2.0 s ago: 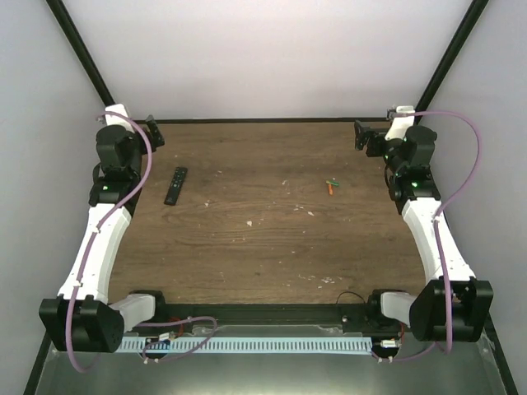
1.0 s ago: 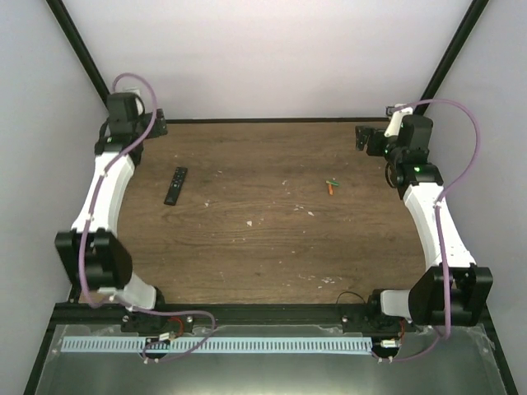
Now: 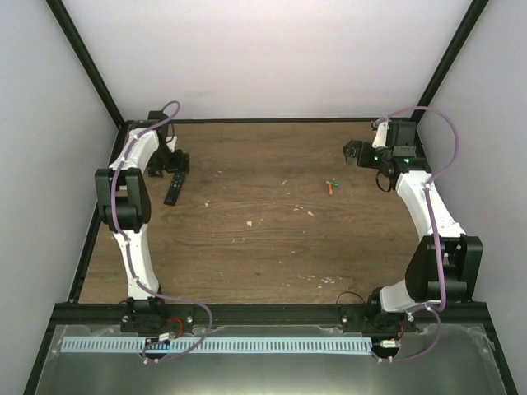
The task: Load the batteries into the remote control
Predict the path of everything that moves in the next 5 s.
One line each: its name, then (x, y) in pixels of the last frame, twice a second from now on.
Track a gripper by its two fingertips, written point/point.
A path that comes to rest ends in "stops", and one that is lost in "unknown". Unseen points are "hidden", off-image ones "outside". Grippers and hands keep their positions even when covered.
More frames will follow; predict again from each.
black remote control: (175, 186) (175, 186) (180, 186) (205, 174) (241, 158) (256, 155) (258, 152) (259, 151) (260, 152) (265, 154) (277, 150)
robot's left gripper: (163, 176)/(188, 173) (169, 186)/(191, 185) (175, 188)/(187, 187) (191, 182)/(200, 180) (240, 157)/(248, 154) (254, 157)/(262, 153) (256, 153)/(264, 148) (256, 154)/(264, 148) (256, 154)/(265, 148) (246, 152)/(262, 138) (230, 155)/(241, 135)
robot's right gripper: (346, 148)/(376, 152) (343, 147)/(372, 151) (343, 146)/(372, 150) (317, 150)/(339, 153) (269, 164)/(284, 164) (259, 163)/(273, 163) (259, 165)/(269, 166) (259, 163)/(264, 163) (262, 164)/(264, 164) (266, 168)/(268, 167) (282, 164)/(285, 163)

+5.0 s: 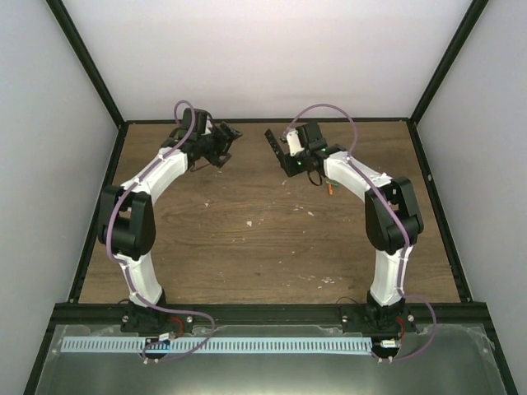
black remote control: (278, 150) (270, 161) (267, 159) (264, 157) (264, 157) (264, 157) (264, 157) (264, 158) (263, 158) (262, 158) (253, 163)
robot's left gripper: (231, 154)/(241, 134) (240, 145)/(247, 124) (249, 155)/(257, 134) (254, 153)/(258, 142) (255, 152)/(258, 145) (255, 151)/(257, 146) (254, 151)/(256, 146) (252, 153)/(255, 147) (253, 151)/(254, 148) (254, 150)/(255, 148) (241, 151)/(243, 149)
robot's right gripper: (283, 165)/(286, 164) (284, 170)/(286, 168) (279, 164)/(281, 161) (275, 164)/(277, 161) (276, 164)/(278, 161) (276, 164)/(278, 161) (277, 164)/(279, 162) (277, 165)/(279, 163) (277, 166)/(279, 163) (273, 168)/(282, 155) (266, 181)/(285, 155)

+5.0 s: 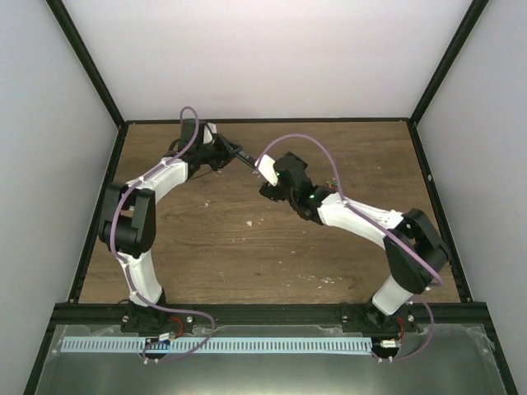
black remote control: (253, 163) (255, 176) (254, 180) (254, 178) (255, 177) (256, 175) (253, 171) (249, 166) (238, 155) (221, 148) (221, 149)
black battery cover: hidden (265, 186) (263, 191) (263, 190) (265, 188) (266, 188) (267, 188) (268, 190) (272, 208) (281, 200) (280, 197)
robot's left gripper: (241, 151)/(242, 149) (246, 160)/(247, 159) (248, 163)/(248, 162) (248, 159)/(248, 158) (250, 160)/(251, 160) (250, 159)/(251, 159) (248, 155)/(249, 155) (245, 152)/(246, 152) (231, 139)/(232, 138) (211, 132)/(212, 131) (211, 134)/(212, 133)
robot's right gripper: (266, 181)/(286, 155) (264, 195)/(281, 167) (260, 206)/(274, 181) (261, 206)/(273, 184) (264, 200)/(272, 186) (266, 198)/(272, 188) (266, 195)/(271, 186) (266, 197)/(272, 186) (276, 211)/(282, 201) (287, 208)/(294, 199) (285, 202)/(297, 190)

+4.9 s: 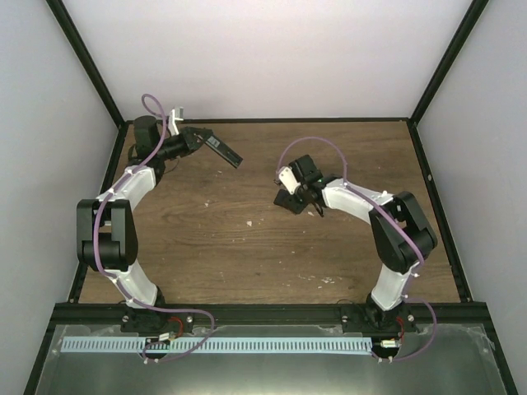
black remote control: (221, 149) (221, 150) (219, 149) (219, 150) (219, 150) (219, 149) (218, 148) (218, 148) (228, 151) (240, 160) (239, 159)
black battery cover: (280, 197) (281, 197) (280, 197) (278, 197) (278, 197) (276, 198) (270, 200) (266, 203) stops
robot's left gripper: (211, 133)/(212, 132) (211, 134)/(212, 133) (208, 133)/(209, 133) (208, 134)/(209, 133) (208, 134)/(210, 133) (209, 133)/(210, 132) (208, 132)/(209, 132) (207, 132)/(208, 131) (219, 136)/(220, 135) (230, 143)/(231, 142) (230, 143)/(231, 142)
robot's right gripper: (285, 204)/(297, 192) (292, 197)/(305, 185) (287, 193)/(300, 182) (282, 191)/(296, 179) (289, 188)/(304, 175) (288, 191)/(302, 179) (278, 192)/(292, 180) (280, 187)/(295, 176) (320, 177)/(333, 173) (324, 186)/(334, 184) (323, 189)/(332, 187)

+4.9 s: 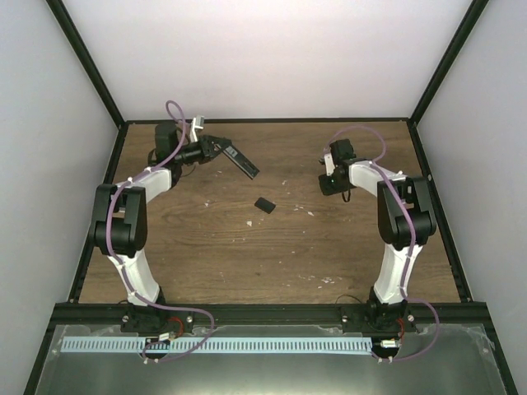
black remote control: (239, 160) (239, 158) (239, 158) (239, 158) (240, 157) (240, 156) (240, 156) (240, 158) (242, 167) (247, 176) (253, 177)
orange battery: hidden hidden hidden (325, 190) (324, 190) (323, 190) (321, 191) (320, 194) (304, 185) (277, 176) (271, 180)
robot's left gripper: (230, 143)/(231, 143) (230, 142)/(231, 141) (230, 142)/(231, 142) (230, 142)/(231, 141) (230, 141)/(231, 141) (230, 140)/(231, 139) (231, 140)/(231, 139) (231, 140)/(232, 139) (233, 153)/(233, 152) (238, 159)/(238, 158) (243, 161)/(244, 160)
robot's right gripper: (324, 189)/(332, 187) (323, 190)/(331, 188) (321, 187)/(328, 185) (319, 186)/(325, 184) (319, 186)/(324, 184) (317, 187)/(322, 185) (317, 187)/(321, 186) (317, 188)/(319, 188) (301, 173)/(303, 172) (270, 167)/(271, 166) (266, 174)/(266, 173)

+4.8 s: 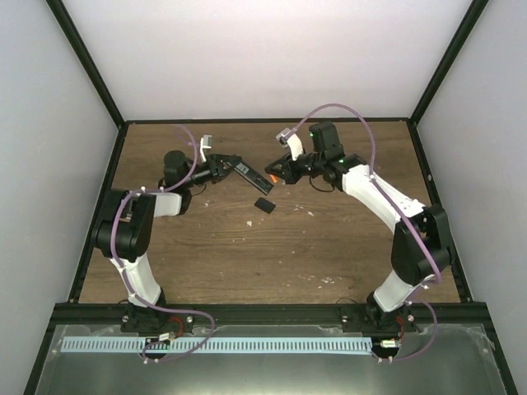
orange battery: (272, 177) (269, 187) (269, 187) (269, 187) (271, 187) (270, 185) (268, 184) (269, 187) (268, 190) stops
robot's right gripper: (267, 169)/(268, 168) (265, 180)/(265, 179) (263, 177)/(263, 176) (263, 179)/(264, 178) (264, 180)/(265, 178) (264, 182)/(266, 178) (263, 180)/(269, 172) (262, 168)/(277, 153) (262, 173)/(274, 168) (259, 181)/(268, 182) (261, 185)/(265, 188)

